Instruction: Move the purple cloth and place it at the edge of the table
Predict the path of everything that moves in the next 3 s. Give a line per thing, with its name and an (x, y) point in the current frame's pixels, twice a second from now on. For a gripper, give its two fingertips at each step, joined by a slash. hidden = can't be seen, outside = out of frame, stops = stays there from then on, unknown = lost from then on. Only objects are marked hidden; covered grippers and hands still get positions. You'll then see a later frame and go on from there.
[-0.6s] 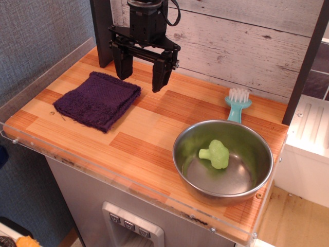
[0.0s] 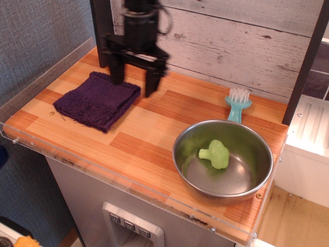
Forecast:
purple cloth: (98, 101) (98, 101) (98, 100) (110, 99) (147, 102) (194, 107) (190, 108)
teal brush: (235, 114) (235, 114) (235, 114) (235, 114) (238, 115) (243, 115) (242, 115)
black robot gripper: (117, 84)/(149, 96) (85, 87)/(112, 99) (86, 94)/(108, 104) (98, 93)/(122, 104) (134, 96)/(160, 108) (175, 96)/(204, 108) (153, 86)/(186, 94)

